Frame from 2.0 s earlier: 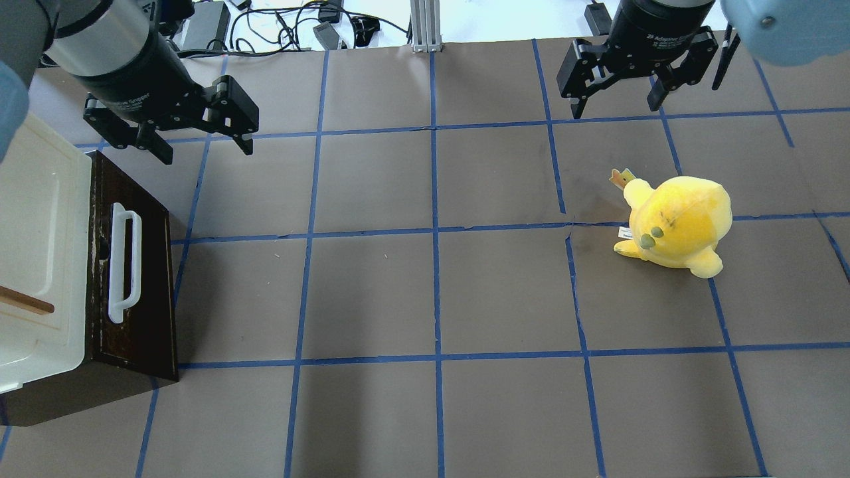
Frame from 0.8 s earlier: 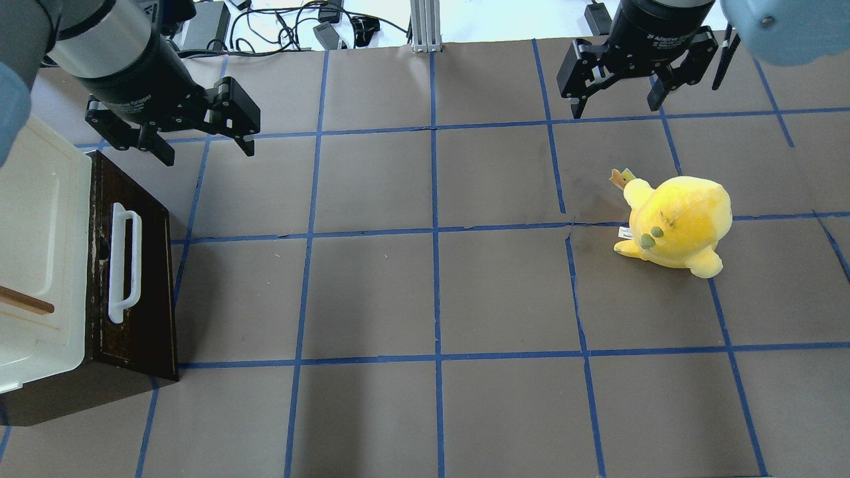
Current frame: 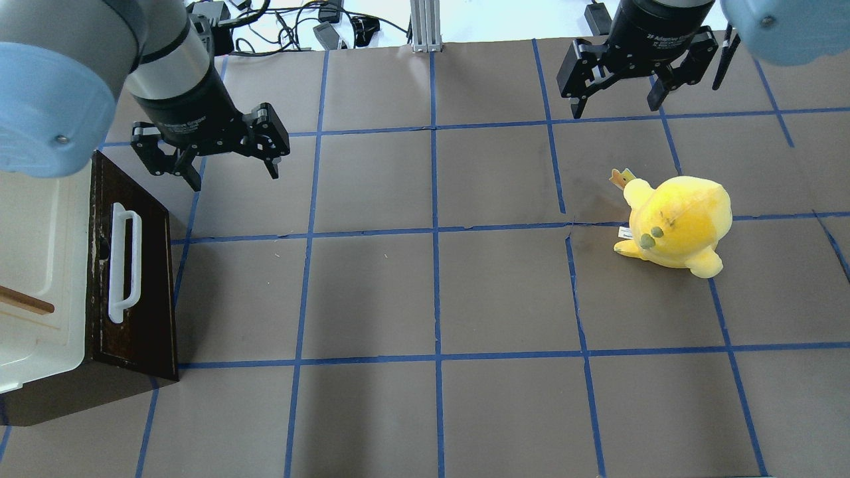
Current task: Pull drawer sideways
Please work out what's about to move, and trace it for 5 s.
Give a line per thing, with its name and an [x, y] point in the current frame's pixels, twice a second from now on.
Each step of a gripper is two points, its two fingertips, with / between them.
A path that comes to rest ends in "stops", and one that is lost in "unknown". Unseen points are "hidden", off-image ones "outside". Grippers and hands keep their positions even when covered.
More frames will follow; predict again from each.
robot's left gripper: [203, 186]/[273, 175] [201, 236]/[269, 235] [185, 256]/[246, 266] [167, 255]/[220, 274] [144, 243]/[192, 271] [117, 238]/[164, 268] [113, 240]/[158, 268] [116, 245]/[150, 267] [123, 254]/[137, 263] stops

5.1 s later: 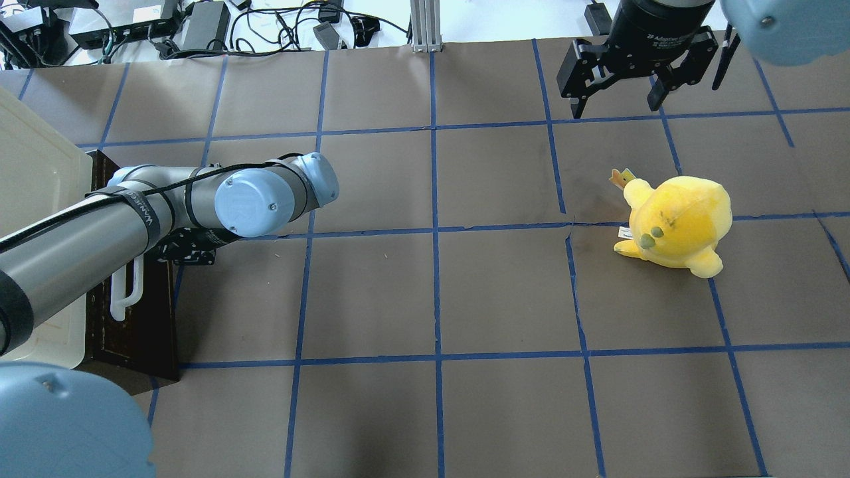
dark wooden drawer with white handle: [72, 272] [76, 272] [81, 271] [89, 270] [97, 270] [107, 269] [115, 268] [120, 266] stops
robot's left gripper: [129, 253]/[139, 260] [134, 252]/[144, 259] [141, 252]/[151, 259] [147, 252]/[157, 259] [158, 251]/[168, 258] [172, 249]/[181, 256] [181, 247]/[190, 254] [188, 245]/[198, 252] [190, 242]/[200, 248] stops

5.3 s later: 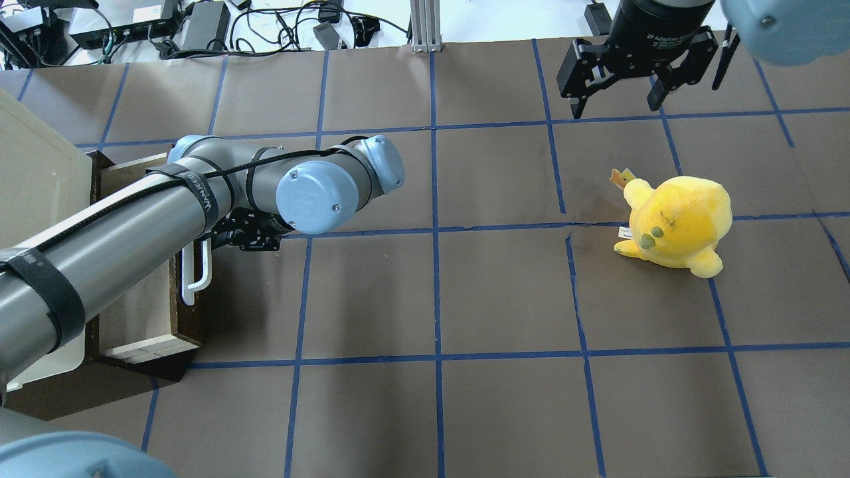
dark wooden drawer with white handle: [127, 263] [135, 263] [138, 262] [141, 262] stops
robot's left gripper: [198, 238]/[208, 244] [205, 237]/[214, 243] [210, 236]/[219, 243] [216, 236]/[225, 242] [210, 229]/[236, 247] [202, 215]/[247, 245] [189, 187]/[252, 218] [175, 202]/[253, 224] [143, 207]/[223, 216] [130, 200]/[209, 201] [159, 189]/[234, 184]

